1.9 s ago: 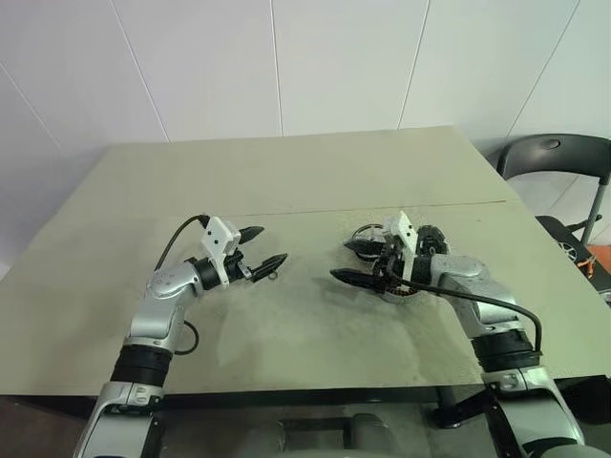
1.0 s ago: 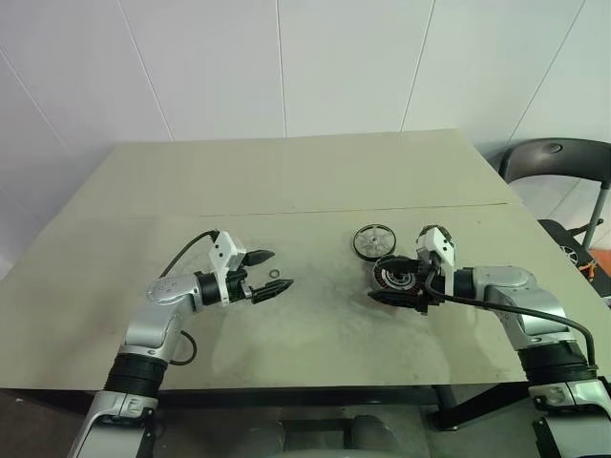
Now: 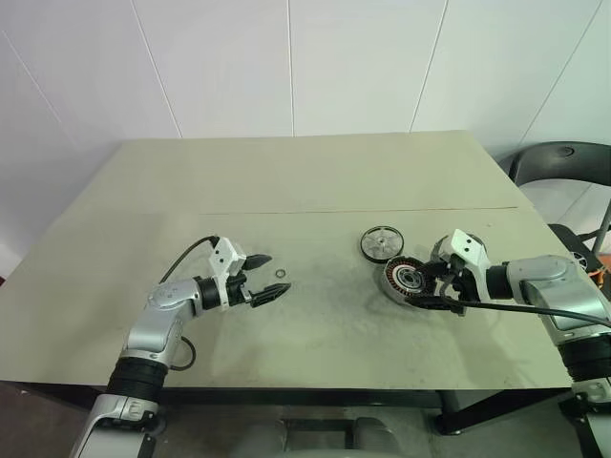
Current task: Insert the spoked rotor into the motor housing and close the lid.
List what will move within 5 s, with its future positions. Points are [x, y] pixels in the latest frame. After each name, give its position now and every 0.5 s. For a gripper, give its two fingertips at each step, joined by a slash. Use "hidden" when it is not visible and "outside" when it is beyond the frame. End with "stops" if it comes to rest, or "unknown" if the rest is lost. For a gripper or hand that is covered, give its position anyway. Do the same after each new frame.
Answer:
motor housing with copper coils: [405, 281] [403, 281] [403, 281] [403, 281] [402, 281] [399, 282] [375, 285] [352, 288] stops
round gray motor lid: [458, 254] [456, 252] [455, 251] [455, 251] [453, 252] [450, 253] [418, 252] [386, 250] stops
left gripper: [291, 284]/[272, 258] [292, 284]/[272, 258] [291, 284]/[271, 257] [291, 283]/[272, 255] [291, 282]/[271, 255] [288, 283]/[268, 256] [287, 280]/[267, 253] [286, 276]/[267, 250] [277, 251]/[254, 228] [255, 235]/[226, 222] [255, 227]/[224, 215]
right gripper: [404, 301]/[414, 270] [389, 309]/[399, 275] [386, 305]/[396, 270] [391, 306]/[398, 273] [393, 306]/[398, 276] [392, 301]/[396, 277] [373, 304]/[375, 281] [354, 312]/[356, 283] [349, 305]/[357, 269] [344, 301]/[352, 265] [342, 299]/[349, 263]

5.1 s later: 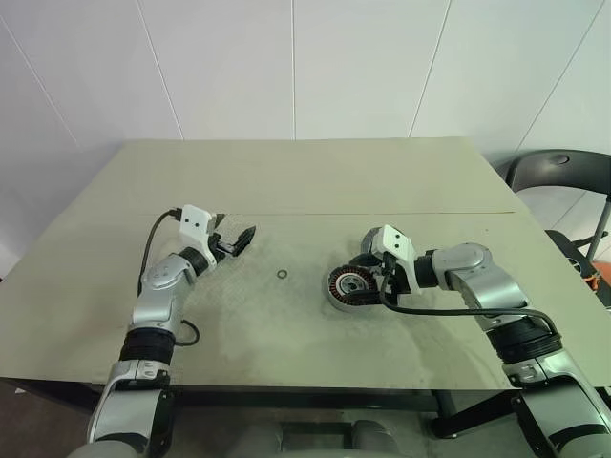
left gripper: [256, 226]/[225, 214] [271, 250]/[246, 232] [281, 267]/[257, 245] [284, 278]/[263, 255] [289, 278]/[266, 256] [289, 277]/[270, 259] [292, 269]/[282, 259] [305, 256]/[302, 253] [353, 267]/[351, 264] [357, 286]/[352, 277] [332, 272]/[315, 247]
right gripper: [342, 299]/[348, 262] [342, 298]/[348, 261] [342, 295]/[349, 260] [342, 288]/[350, 254] [340, 281]/[350, 249] [340, 278]/[349, 245] [347, 284]/[357, 251] [368, 300]/[377, 266] [386, 311]/[397, 280] [378, 310]/[389, 279] [372, 309]/[383, 278]

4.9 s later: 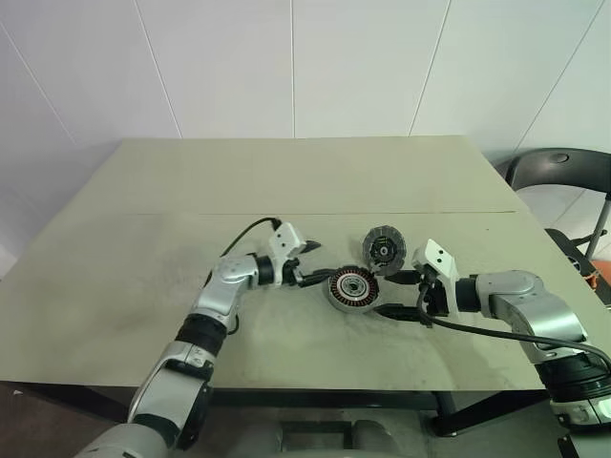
small metal ring: hidden [278, 270] [278, 270] [287, 269] [308, 267] [329, 265] [346, 270] [351, 276] [357, 282] stops
left gripper: [338, 272]/[322, 245] [307, 273]/[288, 254] [294, 273]/[273, 258] [300, 272]/[282, 258] [316, 268]/[305, 258] [332, 265]/[327, 257] [349, 271]/[346, 263] [354, 277]/[352, 270] [360, 283]/[358, 278] [361, 281]/[356, 271] [360, 270]/[347, 248]
right gripper: [372, 309]/[384, 278] [370, 311]/[381, 280] [368, 310]/[379, 280] [374, 310]/[385, 280] [389, 309]/[401, 280] [404, 308]/[417, 280] [408, 308]/[422, 280] [403, 308]/[418, 280] [398, 307]/[414, 280] [392, 305]/[408, 279] [383, 300]/[398, 274]

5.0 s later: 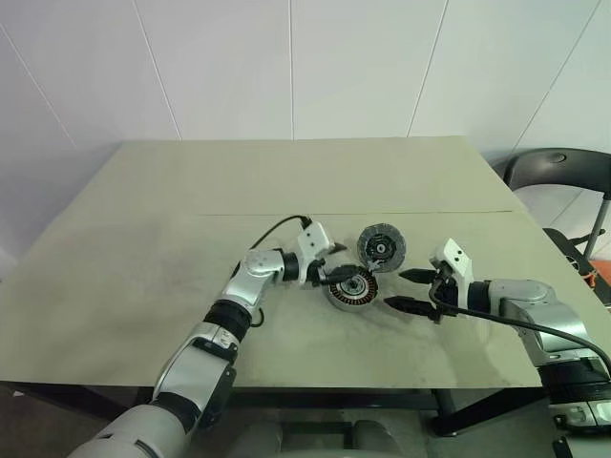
round gray motor lid: [381, 248] [351, 261] [357, 249] [355, 252] [353, 254] [355, 254] [360, 257] [356, 260] [351, 263] stops
left gripper: [360, 270]/[347, 248] [325, 247]/[309, 228] [323, 250]/[305, 232] [322, 251]/[305, 233] [322, 252]/[305, 234] [323, 254]/[306, 236] stops
right gripper: [383, 300]/[398, 274] [355, 285]/[361, 270] [371, 261]/[380, 254] [340, 270]/[345, 263] [322, 282]/[324, 276] [338, 281]/[342, 274] [354, 279]/[355, 273] [348, 283]/[350, 276] [343, 286]/[346, 279] [349, 283]/[353, 277] [349, 279]/[354, 272]

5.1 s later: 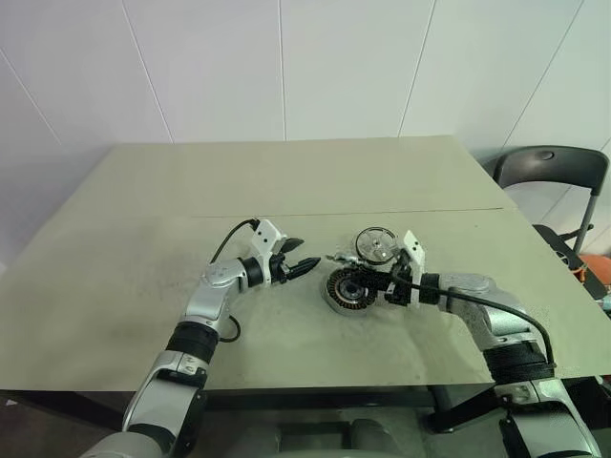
motor housing with copper coils: [349, 291] [349, 291] [353, 295] [357, 300] stops
round gray motor lid: [350, 262] [350, 262] [351, 271] [351, 282] [351, 289] stops
spoked rotor: [376, 246] [376, 246] [377, 246] [378, 246] [379, 246] [379, 244] [378, 243] [378, 243] [379, 243] [385, 246] [398, 258]
small metal ring: [351, 288] hidden hidden hidden [362, 300] stops
right gripper: [348, 278]/[353, 271] [347, 289]/[350, 284] [357, 280]/[361, 269] [369, 265]/[375, 249] [375, 256]/[384, 234] [378, 261]/[387, 239] [380, 265]/[390, 244] [381, 264]/[390, 247] [383, 263]/[389, 251] [389, 266]/[395, 255] [403, 276]/[408, 265]

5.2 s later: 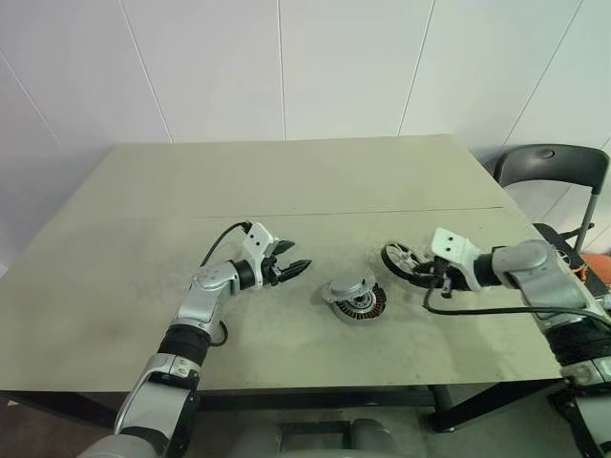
round gray motor lid: [348, 287] [349, 285] [346, 274] [344, 266] [350, 269] [349, 272] [347, 273] [348, 273] [350, 274] [352, 276] [355, 281]
spoked rotor: [403, 262] [390, 290] [370, 294] [362, 291] [366, 294] [364, 297] [361, 298] [363, 299] stops
right gripper: [409, 281]/[413, 269] [407, 311]/[408, 296] [388, 314]/[387, 299] [379, 310]/[378, 295] [382, 315]/[381, 297] [376, 313]/[371, 279] [372, 303]/[366, 269] [375, 292]/[372, 271] [378, 281]/[377, 273] [375, 256]/[376, 244] [357, 263]/[357, 257]

